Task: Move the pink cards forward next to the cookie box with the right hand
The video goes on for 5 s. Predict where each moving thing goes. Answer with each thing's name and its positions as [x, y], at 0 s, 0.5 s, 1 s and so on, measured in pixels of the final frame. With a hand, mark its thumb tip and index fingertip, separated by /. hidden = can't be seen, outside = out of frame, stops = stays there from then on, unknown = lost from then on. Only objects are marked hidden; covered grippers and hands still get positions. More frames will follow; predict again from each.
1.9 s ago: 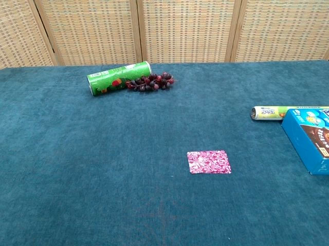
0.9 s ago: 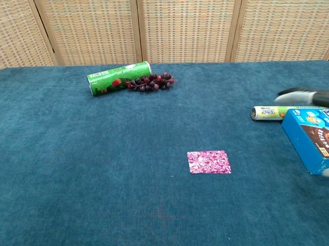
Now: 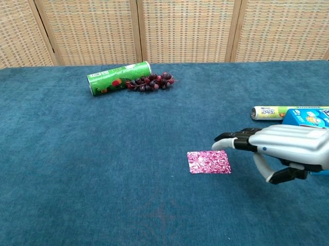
pink patterned card: [209, 162] [209, 162] [212, 170] [214, 177] [215, 178] [215, 178] [216, 195] [216, 202] stops
pink patterned card: [209, 162] [209, 162] [210, 164] [211, 165] [211, 165] [211, 165] [211, 165] [211, 165] [211, 165] [214, 158] [221, 144]
right robot hand: [256, 155]/[212, 148] [245, 170]/[207, 163] [253, 187]/[212, 182] [268, 211]/[220, 206] [262, 194]/[215, 189] [252, 192]/[210, 187] [255, 209]/[210, 203] [249, 186]/[207, 180] [247, 175]/[209, 168] [249, 167]/[213, 159] [251, 154]/[219, 145]

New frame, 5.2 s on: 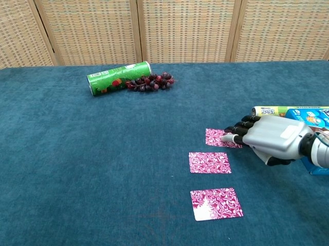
right robot hand: [253, 149]/[222, 139] [243, 160]/[208, 125] [232, 164]/[206, 130] [220, 170]/[202, 141] [215, 173]/[200, 146] [215, 173]/[201, 148] [216, 175]/[200, 150] [215, 177]/[200, 151] [214, 176]/[200, 151] [213, 174]/[200, 151] [212, 170]/[200, 149]

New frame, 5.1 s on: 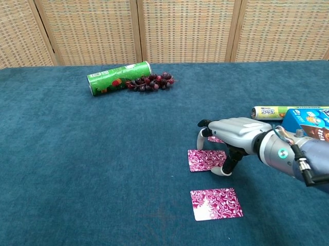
pink patterned card: [208, 160] [214, 146] [227, 135] [229, 133] [228, 134] stops
right robot hand: [212, 170]/[199, 149] [217, 155]/[207, 135] [229, 144]/[220, 125] [231, 141]/[223, 124] [230, 142]/[222, 125] [230, 143]/[220, 120] [226, 150]/[211, 121] [223, 181]/[201, 148] [225, 208]/[198, 173] [227, 222]/[199, 187] [227, 223]/[200, 188]

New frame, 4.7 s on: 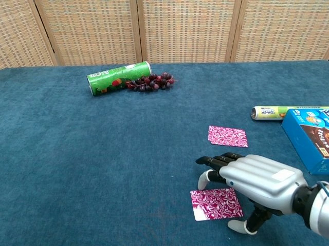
pink patterned card: [216, 204] [216, 204] [216, 204] [216, 202] [217, 189] [220, 153] [224, 133] [228, 133] [231, 135] stops
right robot hand: [228, 224]/[200, 189] [226, 222]/[199, 188] [225, 222]/[200, 189] [224, 218]/[203, 188] [225, 200]/[205, 176] [225, 162]/[211, 142] [227, 141]/[217, 124] [231, 140]/[223, 124] [236, 144]/[227, 125] [237, 143]/[226, 117] [239, 138]/[225, 109]

